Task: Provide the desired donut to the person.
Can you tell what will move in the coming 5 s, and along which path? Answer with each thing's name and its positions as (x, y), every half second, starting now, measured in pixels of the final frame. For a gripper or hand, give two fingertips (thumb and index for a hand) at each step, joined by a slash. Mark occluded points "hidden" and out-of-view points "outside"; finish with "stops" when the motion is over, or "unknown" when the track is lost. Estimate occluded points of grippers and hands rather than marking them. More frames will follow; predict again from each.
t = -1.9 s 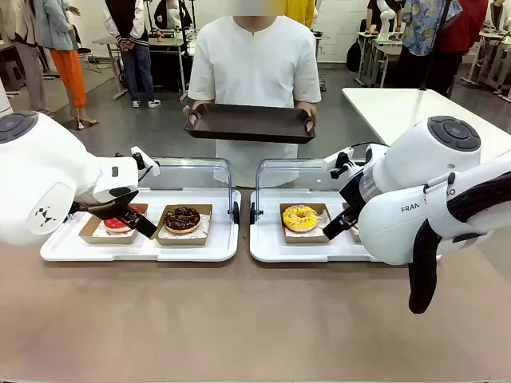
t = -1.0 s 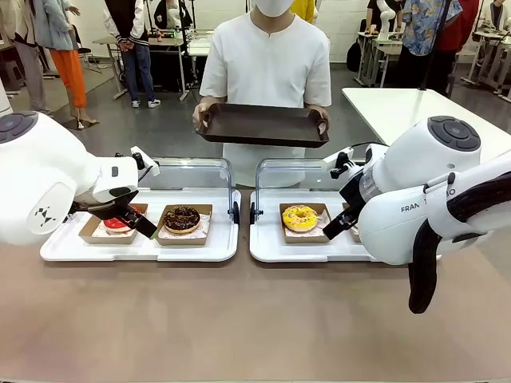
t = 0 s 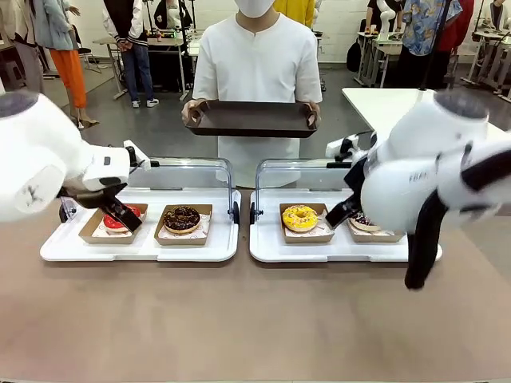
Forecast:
hand on the left: (196, 109)/(189, 118) (196, 110)/(190, 119) (197, 110)/(191, 119) (197, 110)/(191, 118) (196, 109)/(189, 118) (194, 109)/(187, 118) (195, 107)/(188, 116) (194, 108)/(188, 117) (162, 96)/(152, 96) (133, 98)/(125, 100) (112, 112)/(111, 125)
robot's left gripper: (137, 230)/(111, 211) (118, 160)/(91, 141) (113, 140)/(84, 120) (115, 133)/(92, 120) (74, 102)/(85, 97) (35, 108)/(56, 109) (18, 119)/(36, 117) (2, 137)/(21, 133) outside/(17, 138) stops
robot's right gripper: (359, 208)/(331, 224) (380, 153)/(348, 166) (387, 149)/(354, 165) (381, 140)/(365, 147) (448, 130)/(486, 135) (487, 124)/outside (494, 137)/outside stops

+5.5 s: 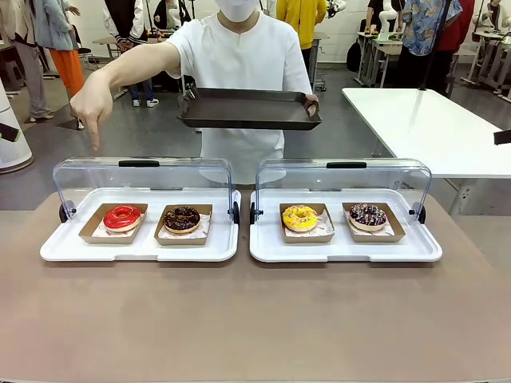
robot's left gripper: outside/(17, 138) outside/(17, 138) outside/(17, 138) outside/(17, 140) (15, 198)/(38, 175) (49, 245)/(71, 218) (57, 247)/(77, 222) (57, 248)/(77, 222) (66, 249)/(84, 223) (76, 253)/(94, 226) (79, 253)/(96, 227)

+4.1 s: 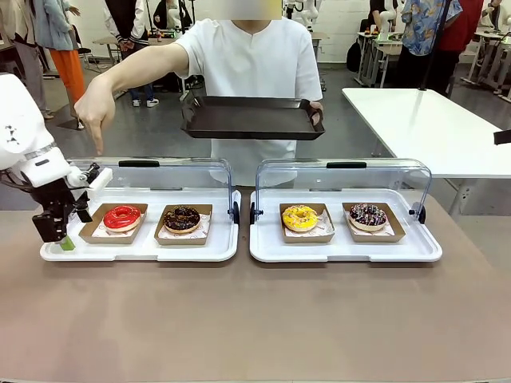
red glazed donut in cardboard box: (115, 223) (115, 223) (115, 223) (115, 223) (115, 223) (115, 223) (107, 222) (69, 204) (63, 168) (81, 159) (84, 160)
black serving tray with handles: (253, 117) (253, 117) (253, 117) (252, 119) (251, 121) (249, 124) (248, 123) (250, 122) (252, 123) (245, 128) (240, 145)
hand on the left: (92, 130)/(101, 155) (92, 130)/(101, 154) (93, 129)/(101, 153) (120, 124)/(124, 146) (153, 117)/(153, 136) (187, 111)/(181, 127) (195, 109)/(187, 123) (196, 110)/(187, 123) (199, 111)/(190, 123) (190, 115)/(178, 128) (179, 126)/(166, 144)
hand on the right: (311, 105)/(316, 121) (311, 104)/(316, 121) (311, 104)/(316, 120) (311, 105)/(315, 122) (309, 108)/(314, 124) (308, 110)/(312, 126) (308, 108)/(312, 126) (309, 108)/(314, 125) (312, 109)/(317, 126) (308, 111)/(316, 132) (308, 124)/(316, 148)
robot's left gripper: (69, 250)/(87, 224) (76, 253)/(94, 226) (80, 253)/(96, 227) (84, 252)/(95, 232) (91, 243)/(91, 242) (90, 243)/(91, 241) (82, 237)/(82, 237) (27, 217)/(27, 217) (22, 175)/(22, 175) (49, 167)/(49, 167) (50, 168)/(50, 167)

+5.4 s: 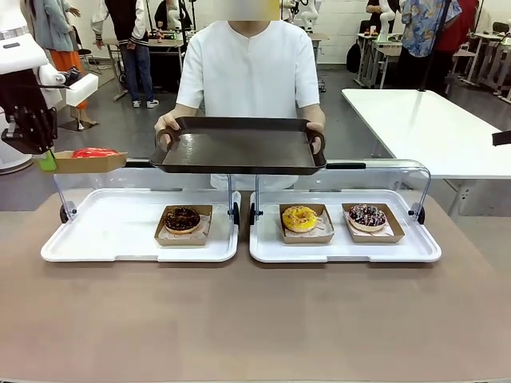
red glazed donut in cardboard box: (85, 160) (92, 143) (132, 103) (180, 113) (188, 122) (195, 131) (196, 134) stops
black serving tray with handles: (239, 145) (238, 147) (236, 146) (235, 143) (234, 142) (233, 141) (234, 141) stops
hand on the left: (178, 128)/(164, 144) (176, 128)/(163, 145) (175, 127)/(162, 144) (174, 127)/(161, 143) (172, 126)/(160, 142) (171, 125)/(158, 141) (171, 124)/(159, 140) (172, 123)/(160, 139) (171, 123)/(159, 139) (168, 124)/(155, 140) (170, 121)/(158, 137)
hand on the right: (307, 125)/(315, 148) (306, 126)/(314, 150) (305, 125)/(313, 149) (305, 124)/(313, 147) (304, 123)/(312, 146) (303, 122)/(311, 145) (302, 122)/(311, 144) (302, 121)/(311, 143) (301, 121)/(309, 143) stops
robot's left gripper: (50, 168)/(50, 167) (57, 147)/(58, 147) (103, 107)/(103, 107) (156, 120)/(156, 120) (170, 129)/(170, 129) (174, 137)/(174, 136) (169, 143)/(174, 133) (170, 143)/(176, 130) (167, 143)/(177, 125) (165, 143)/(176, 124) (118, 147)/(136, 125)

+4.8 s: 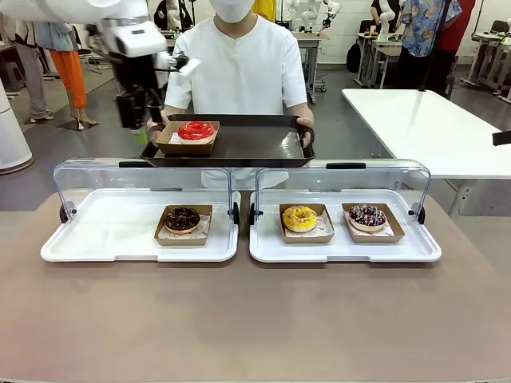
red glazed donut in cardboard box: (189, 137) (198, 130) (206, 123) (211, 119) (212, 119) (212, 119) (212, 120) (211, 120) (208, 121) stops
black serving tray with handles: (229, 140) (236, 133) (242, 126) (246, 122) (245, 122) (244, 122) (243, 123) (242, 124) (239, 125) stops
hand on the left: (167, 124)/(154, 140) (175, 118)/(165, 133) (183, 113)/(175, 126) (189, 109)/(182, 121) (191, 108)/(184, 121) (193, 107)/(186, 121) (193, 108)/(185, 122) (192, 109)/(184, 123) (190, 109)/(181, 123) stops
hand on the right: (298, 120)/(306, 143) (299, 117)/(307, 136) (300, 113)/(308, 129) (301, 111)/(309, 125) (299, 112)/(307, 125) (298, 112)/(306, 125) (297, 113)/(305, 126) (297, 113)/(304, 127) (302, 107)/(307, 118) (314, 84)/(326, 82) (314, 101)/(322, 112)
robot's left gripper: (145, 140)/(159, 121) (79, 163)/(101, 136) (71, 170)/(94, 141) (72, 168)/(94, 140) (45, 135)/(57, 114) outside/(9, 144) outside/(8, 160) stops

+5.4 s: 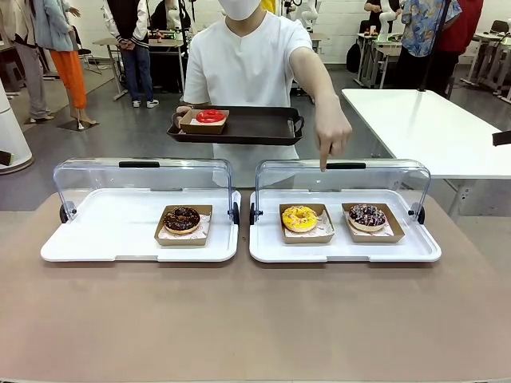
hand on the left: (188, 109)/(179, 123) (188, 109)/(178, 123) (178, 110)/(169, 124) (177, 111)/(169, 124) (179, 111)/(170, 124) (184, 110)/(175, 124) (189, 109)/(179, 123) (192, 109)/(183, 123) stops
hand on the right: (319, 147)/(323, 171) (314, 146)/(315, 169) (305, 148)/(308, 172) (301, 146)/(304, 170) (301, 144)/(304, 168) (304, 142)/(307, 166) (304, 139)/(307, 163) (302, 134)/(305, 155) (302, 131)/(304, 151) stops
robot's right gripper: (496, 139)/outside (496, 139)/outside (496, 139)/outside (496, 139)/outside (494, 139)/outside (418, 154)/(431, 161) (367, 203)/(374, 225) (361, 216)/(367, 239) (358, 214)/(365, 237) (355, 216)/(364, 241) (345, 219)/(351, 247)

